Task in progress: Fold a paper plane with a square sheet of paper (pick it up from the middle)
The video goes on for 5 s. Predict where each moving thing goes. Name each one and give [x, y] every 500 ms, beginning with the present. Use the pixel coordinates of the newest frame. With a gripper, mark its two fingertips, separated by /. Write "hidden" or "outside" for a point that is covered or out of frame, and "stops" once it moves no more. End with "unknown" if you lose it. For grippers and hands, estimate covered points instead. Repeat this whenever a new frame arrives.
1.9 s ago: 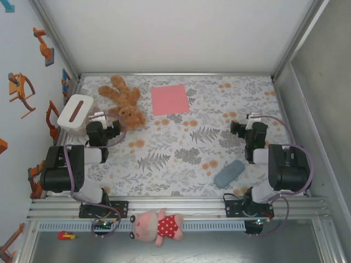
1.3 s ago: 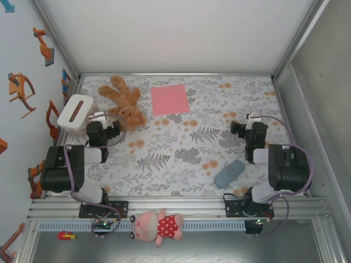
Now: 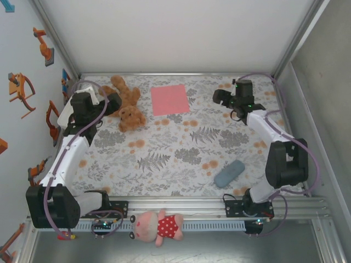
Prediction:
pink paper sheet: [170, 100] [170, 100] [170, 100] [170, 100] [179, 125] [185, 141] [186, 142] [186, 142] [184, 140] [183, 138] [182, 136]
robot's left gripper: [101, 103]/[117, 97] [127, 113]/[140, 107] [134, 117]/[145, 112] [135, 116]/[146, 110] [141, 117]/[154, 111] [156, 128]/[168, 122] [171, 136]/[177, 134] [172, 139]/[175, 138] [172, 140]/[175, 139] [173, 138]/[177, 136] [174, 136]/[181, 132]
robot's right gripper: [217, 94]/[232, 99] [189, 106]/[193, 107] [182, 100]/[182, 100] [183, 103]/[183, 103] [192, 125]/[193, 125] [196, 139]/[200, 141] [199, 137]/[203, 139] [200, 140]/[203, 141] [196, 138]/[198, 140] [192, 137]/[195, 138] [189, 135]/[192, 136]

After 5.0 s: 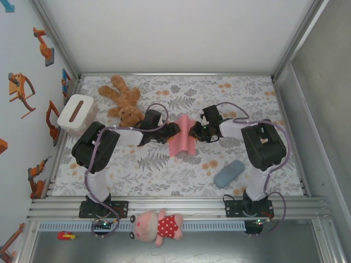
pink paper sheet: [182, 136] [181, 135] [178, 136] [179, 138] [177, 118] [179, 113] [179, 114] [182, 120] [186, 127] [190, 134] [191, 136]
robot's left gripper: [174, 136]/[181, 132] [175, 136]/[184, 130] [174, 136]/[183, 131] [173, 136]/[178, 134] [172, 114]/[174, 112] [177, 110]/[178, 108] [177, 114]/[178, 111] [173, 118]/[177, 112] [155, 115]/[165, 108] [155, 126]/[166, 118] [169, 136]/[179, 131]
robot's right gripper: [189, 135]/[192, 136] [187, 135]/[189, 136] [183, 136]/[185, 138] [187, 133]/[189, 134] [191, 117]/[196, 121] [185, 111]/[188, 116] [186, 109]/[187, 112] [189, 113]/[189, 113] [202, 109]/[202, 109] [185, 123]/[185, 123] [187, 132]/[187, 132]

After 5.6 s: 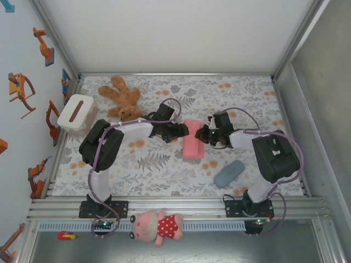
robot's right gripper: [195, 136]/[195, 136] [198, 138]/[198, 138] [199, 136]/[201, 137] [212, 130]/[215, 132] [211, 130]/[213, 132] [209, 131]/[211, 132] [205, 132]/[206, 133] [201, 136]/[201, 136] [200, 139]/[200, 139] [200, 136]/[200, 137] [200, 136]/[200, 136]

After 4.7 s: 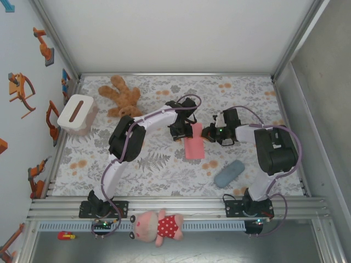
robot's left gripper: [181, 142]/[189, 141] [181, 141]/[189, 141] [181, 141]/[189, 141] [182, 140]/[189, 140] [186, 130]/[190, 129] [194, 137]/[194, 136] [191, 140]/[191, 140] [177, 136]/[177, 136] [190, 136]/[190, 136] [178, 128]/[178, 128] [189, 132]/[189, 132]

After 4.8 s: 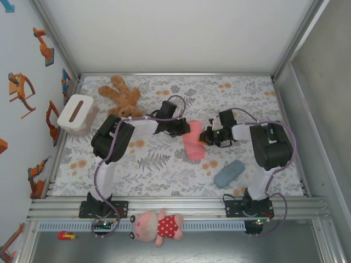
robot's left gripper: [191, 132]/[191, 132] [180, 124]/[180, 124] [187, 125]/[187, 125] [185, 125]/[185, 125] [182, 125]/[182, 125] [191, 141]/[191, 141] [187, 144]/[187, 144] [185, 141]/[185, 141] [188, 149]/[188, 149] [184, 148]/[184, 148] [192, 150]/[192, 150]

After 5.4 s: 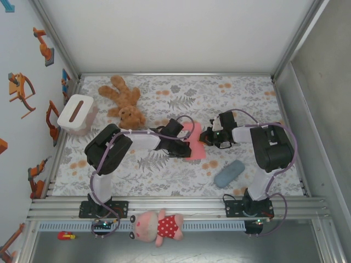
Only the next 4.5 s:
robot's left gripper: [191, 157]/[191, 157] [185, 165]/[185, 165] [181, 143]/[182, 143] [185, 134]/[189, 133] [184, 137]/[188, 135] [184, 137]/[188, 135] [184, 137]/[188, 135] [185, 131]/[188, 130] [183, 132]/[184, 131] [183, 132]/[184, 131]
robot's right gripper: [199, 142]/[199, 142] [199, 141]/[199, 141] [197, 138]/[197, 138] [201, 135]/[205, 137] [202, 144]/[207, 148] [200, 148]/[204, 151] [199, 149]/[201, 151] [201, 151]/[201, 151] [199, 147]/[199, 147] [193, 142]/[193, 143]

